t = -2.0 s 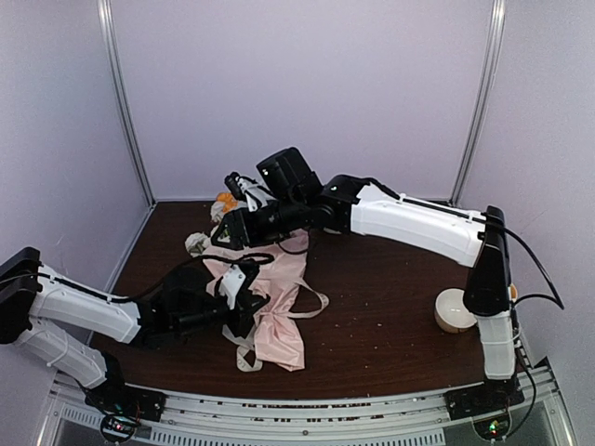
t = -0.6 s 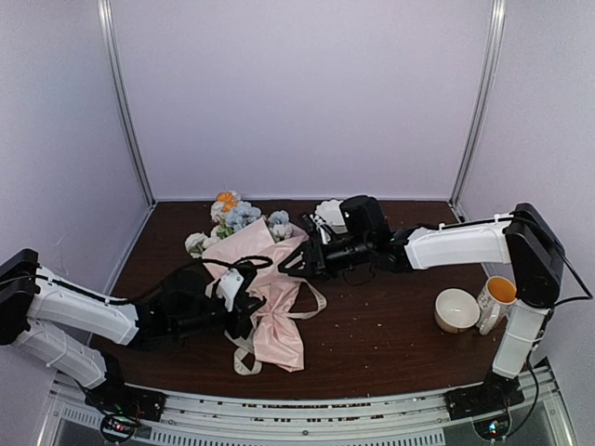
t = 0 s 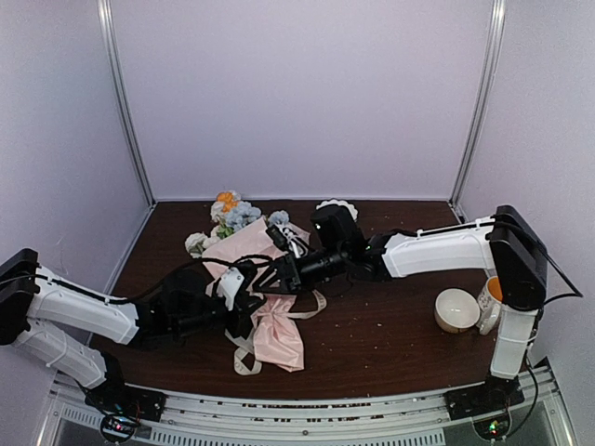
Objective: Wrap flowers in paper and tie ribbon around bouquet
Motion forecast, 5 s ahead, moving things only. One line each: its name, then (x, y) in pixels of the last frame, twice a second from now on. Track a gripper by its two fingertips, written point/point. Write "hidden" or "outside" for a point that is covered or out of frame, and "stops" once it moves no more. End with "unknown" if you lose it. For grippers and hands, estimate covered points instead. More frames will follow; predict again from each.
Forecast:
cream printed ribbon: (269, 318) (269, 318) (269, 318) (266, 318) (264, 318) (266, 317) (272, 317) (283, 317) (299, 322) (297, 330) (297, 332)
robot's left gripper: (265, 299)/(265, 299) (265, 299)/(265, 299) (233, 276)/(256, 297) (220, 284)/(237, 291) (226, 290)/(229, 292) (244, 311)/(244, 311) (298, 328)/(298, 328) (367, 323)/(367, 323) (355, 293)/(355, 330) (264, 258)/(273, 270) (245, 268)/(265, 284)
robot's right gripper: (254, 288)/(262, 290) (260, 291)/(260, 291) (262, 287)/(263, 287) (264, 288)/(264, 288) (264, 288)/(265, 288) (265, 270)/(265, 270) (268, 261)/(269, 261) (271, 262)/(271, 262) (272, 263)/(272, 263) (272, 263)/(272, 263) (267, 269)/(268, 269)

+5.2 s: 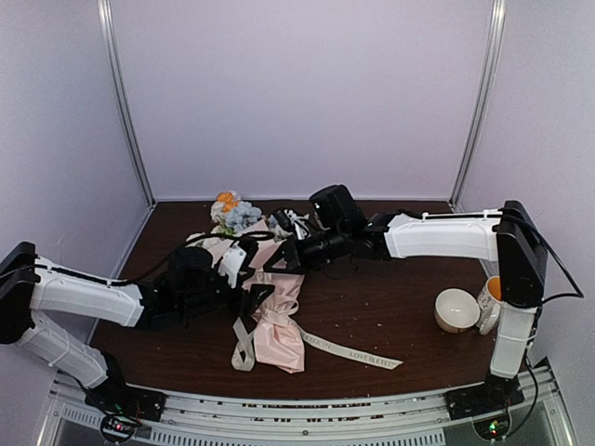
robot's left gripper: (255, 272)/(274, 288) (267, 278)/(267, 278) (265, 277)/(266, 277) (265, 278)/(265, 278) (265, 278)/(265, 278) (264, 280)/(264, 280) (263, 281)/(263, 282) (262, 283)/(262, 283) (262, 283)/(262, 283) (260, 283)/(260, 284) (256, 284)/(257, 284)
robot's right gripper: (265, 269)/(266, 269) (273, 271)/(280, 270) (294, 287)/(299, 286) (288, 301)/(291, 300) (283, 308)/(286, 307) (276, 323)/(281, 320) (276, 318)/(279, 316) (276, 327)/(280, 322) (274, 326)/(274, 325) (275, 302)/(275, 302) (278, 305)/(280, 303)

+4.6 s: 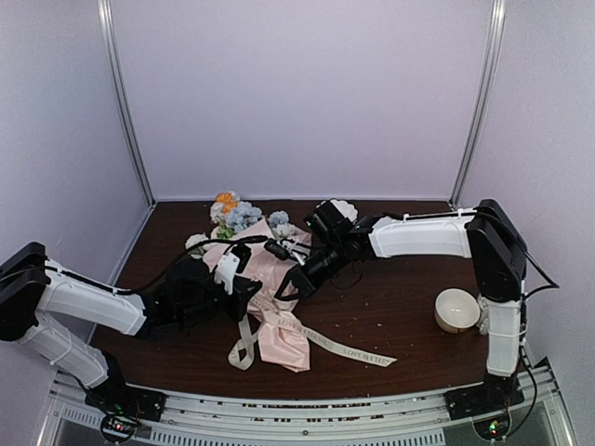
robot's left gripper: (260, 283)/(260, 284) (256, 284)/(256, 284) (256, 285)/(256, 285) (255, 285)/(255, 285) (254, 284)/(254, 284) (253, 284)/(254, 284) (233, 281)/(253, 290) (218, 276)/(244, 288) (242, 276)/(264, 307) (262, 288)/(273, 329) (264, 288)/(274, 321)

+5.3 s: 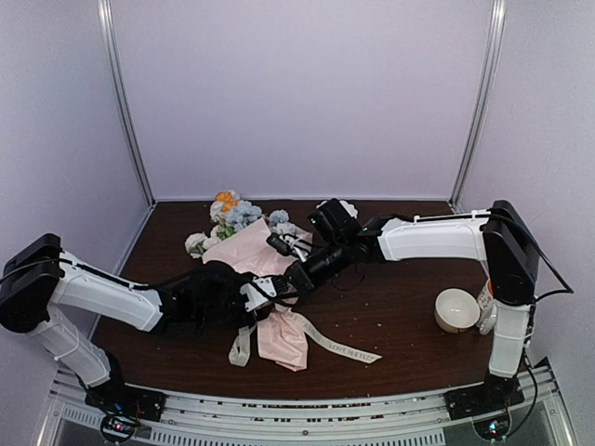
robot's left gripper: (265, 281)/(274, 304) (270, 286)/(277, 301) (274, 293)/(274, 294) (274, 293)/(274, 293) (272, 291)/(277, 302) (269, 289)/(276, 303) (265, 285)/(274, 301) stops
robot's right gripper: (275, 296)/(275, 296) (275, 297)/(275, 297) (285, 275)/(292, 274) (292, 296)/(295, 295) (284, 306)/(288, 305) (276, 306)/(280, 305) (280, 307)/(280, 307) (282, 294)/(282, 294) (281, 307)/(284, 306) (278, 309)/(281, 308) (279, 309)/(279, 309)

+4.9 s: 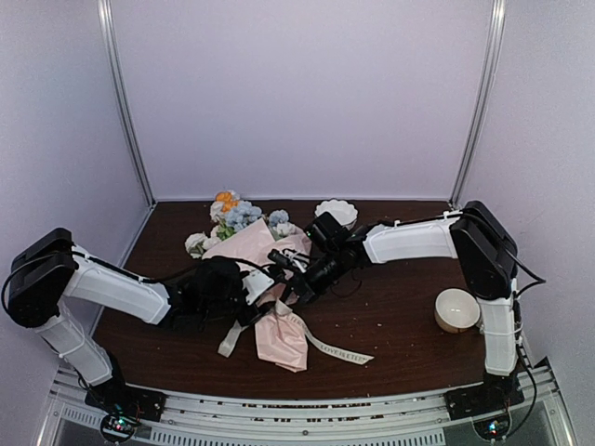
robot's left gripper: (263, 283)/(275, 303) (261, 281)/(274, 303) (260, 282)/(274, 304) (258, 282)/(273, 303) (254, 279)/(269, 301) (261, 274)/(273, 294) (276, 282)/(283, 297) (278, 290)/(278, 290) (266, 289)/(266, 289) (264, 292)/(264, 292) (248, 273)/(261, 297)
robot's right gripper: (279, 309)/(279, 309) (274, 307)/(277, 306) (272, 303)/(274, 303) (273, 303)/(274, 303) (278, 296)/(279, 296) (279, 295)/(280, 295) (281, 296)/(281, 296) (282, 295)/(282, 295) (282, 287)/(282, 287) stops

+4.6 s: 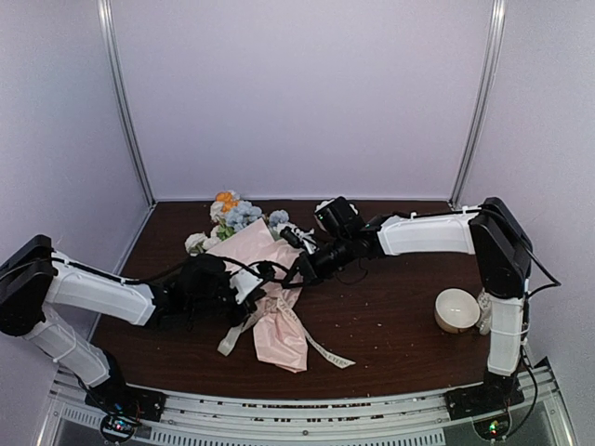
cream printed ribbon: (282, 311) (281, 312) (280, 312) (280, 312) (278, 311) (274, 309) (270, 308) stops
robot's left gripper: (263, 293)/(263, 293) (240, 274)/(253, 297) (241, 276)/(252, 297) (255, 283)/(263, 304) (258, 291)/(258, 291) (231, 299)/(231, 300) (218, 306)/(218, 306) (214, 316)/(214, 316) (205, 306)/(223, 314) (217, 290)/(236, 307) (248, 305)/(259, 320)
robot's right gripper: (284, 285)/(284, 285) (284, 286)/(285, 286) (284, 287)/(284, 287) (284, 289)/(284, 289) (287, 289)/(287, 289) (315, 288)/(316, 288) (343, 300)/(343, 300) (352, 303)/(353, 303) (292, 302)/(298, 297) (298, 302)/(305, 297) (300, 304)/(307, 298)

